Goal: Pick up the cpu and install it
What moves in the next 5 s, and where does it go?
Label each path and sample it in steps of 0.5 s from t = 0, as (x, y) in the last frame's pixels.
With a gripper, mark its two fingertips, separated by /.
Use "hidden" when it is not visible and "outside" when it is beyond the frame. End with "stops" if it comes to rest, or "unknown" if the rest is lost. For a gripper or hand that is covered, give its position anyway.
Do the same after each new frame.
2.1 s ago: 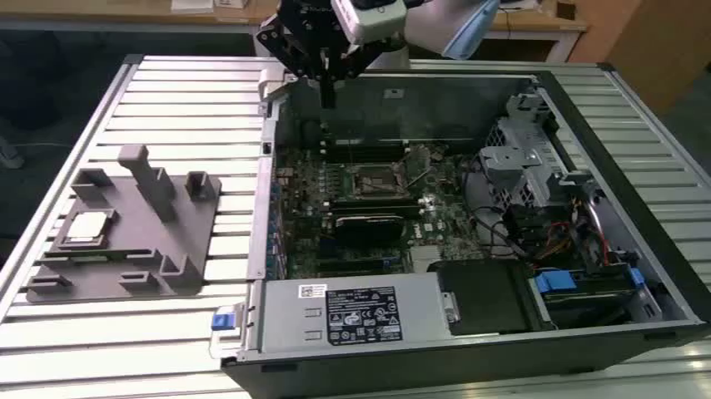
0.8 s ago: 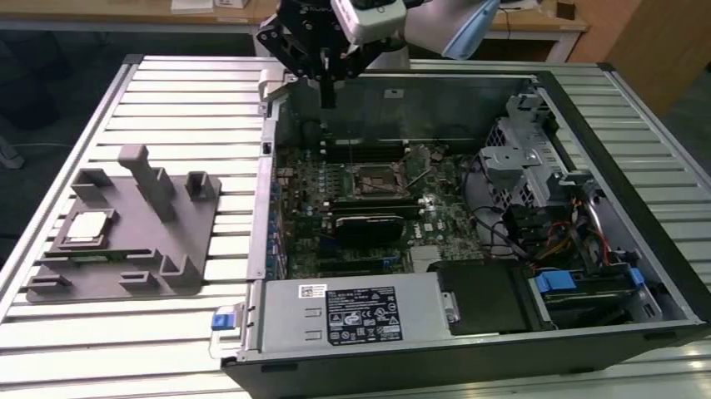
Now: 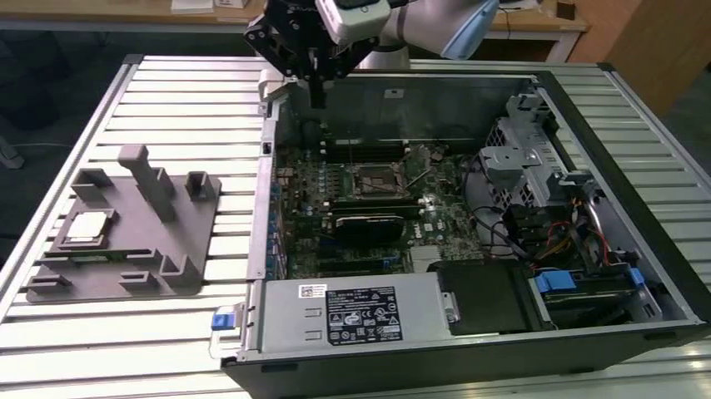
gripper: (318, 105)/(318, 105) (308, 105)/(307, 105) (297, 105)/(296, 105) (285, 105)/(284, 105) (273, 105)/(273, 105) (263, 105)/(263, 105) (253, 105)/(252, 105) (241, 105)/(241, 104) (229, 104)/(229, 104) (218, 104)/(218, 104) (207, 104)/(206, 104)

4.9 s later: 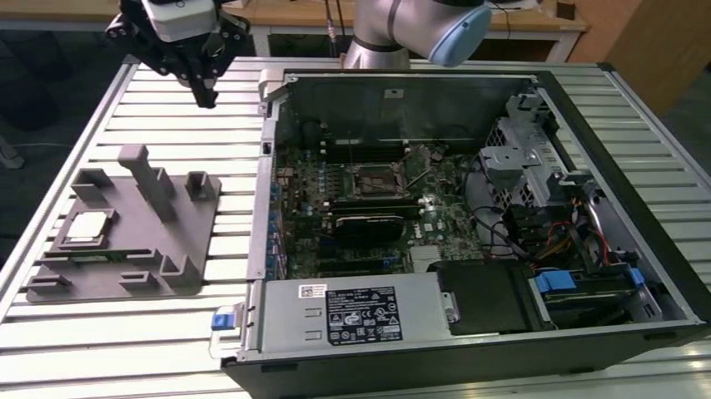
gripper: (209, 104)/(208, 104) (197, 104)/(197, 104) (185, 104)/(185, 104) (173, 103)/(172, 103) (162, 104)/(161, 104) (152, 107)/(151, 107) (143, 109)/(142, 109) (134, 112)/(133, 112) (126, 114)/(126, 114) (121, 116)/(121, 116) (115, 119)/(115, 119)

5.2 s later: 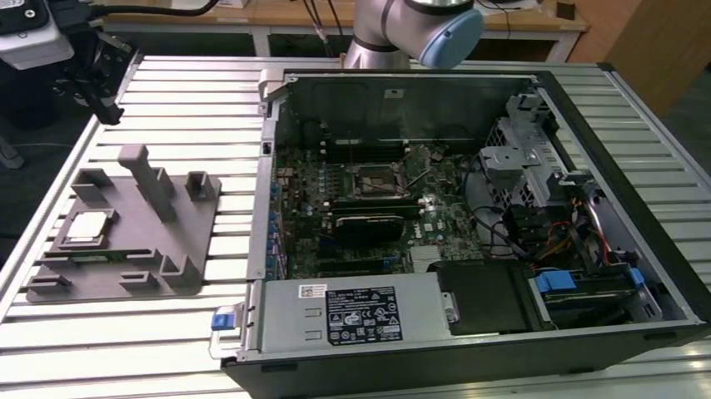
gripper: (113, 120)/(112, 120) (106, 123)/(106, 123) (100, 127)/(100, 127) (94, 130)/(94, 130) (89, 133)/(88, 133) (84, 137)/(84, 137) (83, 141)/(82, 141) (82, 144)/(82, 144) (81, 148)/(81, 148) (80, 152)/(79, 152) (78, 156)/(77, 156)

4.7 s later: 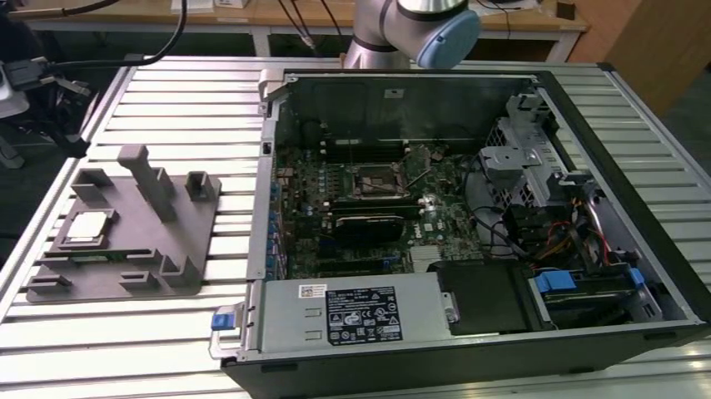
gripper: (79, 154)/(78, 154) (77, 158)/(76, 158) (74, 161)/(73, 161) (70, 166)/(69, 166) (67, 170)/(66, 170) (64, 174)/(63, 174) (61, 177)/(61, 177) stops

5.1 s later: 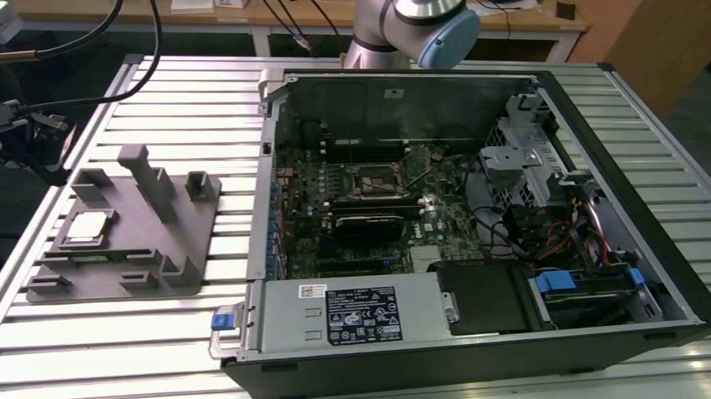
gripper: (59, 182)/(59, 182) (62, 186)/(62, 186) (66, 191)/(66, 191) (68, 196)/(68, 196) (69, 200)/(69, 200) (72, 204)/(72, 204) (74, 208)/(74, 208) (75, 211)/(75, 211) (77, 215)/(77, 215) (79, 218)/(78, 218) (80, 220)/(80, 220)

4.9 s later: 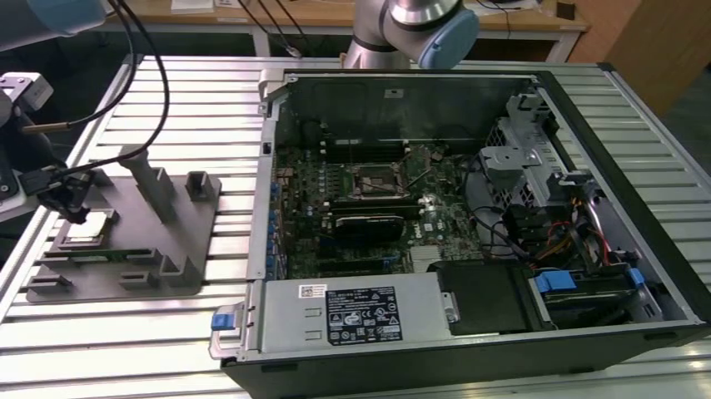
gripper: (80, 220)/(79, 220) (81, 222)/(81, 222) (82, 223)/(82, 223) (84, 225)/(83, 225) (84, 225)/(83, 225) (84, 225)/(83, 225) (93, 225)/(75, 225) (98, 225)/(68, 225) stops

